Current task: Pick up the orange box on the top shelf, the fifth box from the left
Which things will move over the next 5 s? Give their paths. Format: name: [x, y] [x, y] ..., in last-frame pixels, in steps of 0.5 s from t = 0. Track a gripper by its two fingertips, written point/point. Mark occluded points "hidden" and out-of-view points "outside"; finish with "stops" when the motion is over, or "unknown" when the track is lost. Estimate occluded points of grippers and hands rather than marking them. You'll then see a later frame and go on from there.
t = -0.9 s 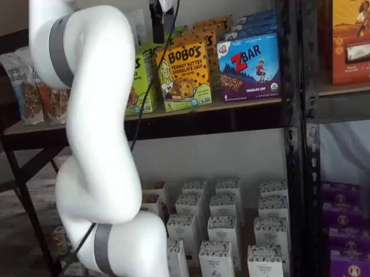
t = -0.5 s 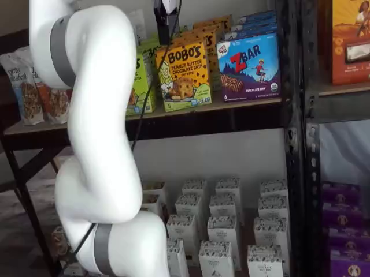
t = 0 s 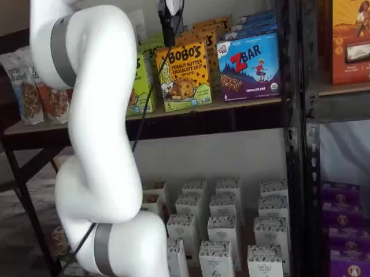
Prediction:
gripper: [171, 44]/[179, 31] [175, 45]/[183, 33] [176, 49]/[184, 38] [177, 54]/[185, 43] [178, 57]/[186, 46] [182, 59]/[189, 47] [184, 61]/[191, 49] [184, 63]/[191, 52] [185, 63]/[191, 55] stops

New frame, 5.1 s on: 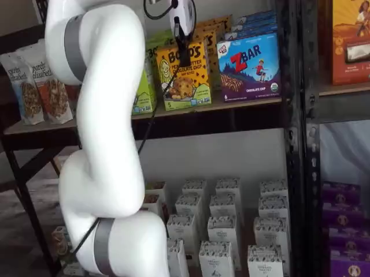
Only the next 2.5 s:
orange Bobo's peanut butter chocolate chip box: [184, 76] [184, 74] [184, 74] [178, 67] [173, 62] [170, 64]
gripper: [187, 63]/[191, 57] [188, 62]/[191, 58] [187, 62]/[190, 57] [182, 55]/[186, 51] [178, 49]/[181, 44] [174, 49]/[178, 45]

